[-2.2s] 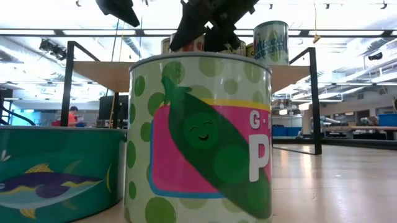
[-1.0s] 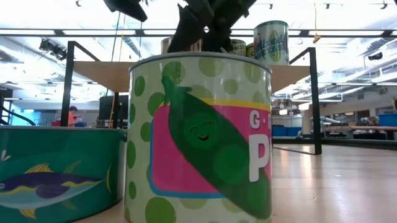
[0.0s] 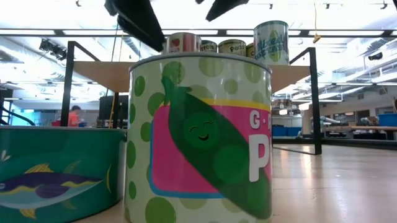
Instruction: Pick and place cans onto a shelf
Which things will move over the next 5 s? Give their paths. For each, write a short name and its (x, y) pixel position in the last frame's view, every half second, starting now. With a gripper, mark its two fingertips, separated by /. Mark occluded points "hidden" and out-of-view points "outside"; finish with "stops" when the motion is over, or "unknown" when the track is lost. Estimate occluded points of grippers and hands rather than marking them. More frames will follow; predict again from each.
red and white tomato can: (184, 48) (203, 50) (218, 52) stops
robot's left gripper: (162, 51)/(164, 42) (189, 60)/(199, 53) (208, 48)/(217, 38) outside outside outside outside (81, 9)/outside outside (236, 53)/outside (194, 119)/(175, 96)
robot's right gripper: (197, 1)/(208, 18) outside outside outside outside outside outside outside/(153, 46) outside/(279, 54) outside/(386, 7) outside/(390, 2)

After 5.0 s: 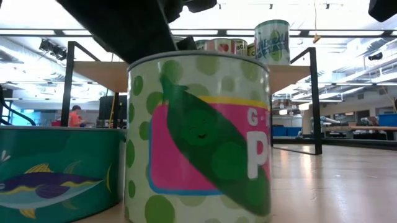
green peas can: (198, 141) (151, 141) (168, 119) (175, 17) (182, 33) (190, 49) (197, 50) stops
teal tuna can: (42, 176) (21, 172) stops
red and white tomato can: (220, 52) (220, 52) (220, 52) (220, 52) (222, 52) (225, 52) (233, 52) (236, 52) stops
robot's left gripper: (194, 119)/(175, 96) (180, 119)/(179, 118) (184, 101)/(184, 101) (186, 20)/(186, 19) (182, 26)/(182, 26) (184, 45)/(185, 45) (192, 49)/(193, 49) (190, 51)/(197, 46) (183, 17)/(188, 6) outside (88, 121)/(19, 99)
robot's right gripper: outside/(390, 2) outside/(390, 4) outside/(390, 14) outside/(366, 6) outside outside/(335, 0) outside outside outside outside outside

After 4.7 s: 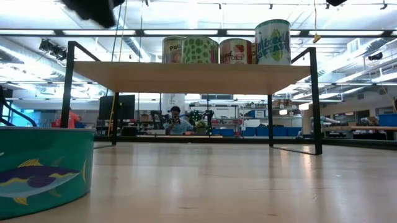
teal tuna can: (21, 172) (21, 172) (38, 132) (108, 62) (158, 51) (157, 56) (157, 56) (160, 56) (163, 56) stops
robot's left gripper: (106, 23)/outside (77, 155)/(25, 152) (56, 157)/(54, 157) (128, 38)/(128, 37) (155, 54)/(155, 54) (154, 63)/(160, 59) (147, 48)/(152, 40) (136, 65)/(137, 61) (145, 35)/(146, 27) (144, 10)/(145, 7) (136, 3)/(136, 2)
robot's right gripper: outside outside outside outside outside outside outside outside outside outside outside/(316, 16)

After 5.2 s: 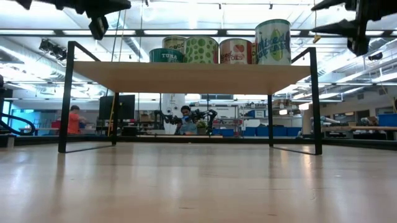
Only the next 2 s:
robot's left gripper: (131, 5)/(131, 5) (116, 15)/(116, 15) (106, 44)/(106, 43) (103, 56)/(103, 55) (106, 45)/(105, 43)
robot's right gripper: (313, 7)/(314, 27) (311, 39)/(312, 51) (312, 53)/(313, 58) stops

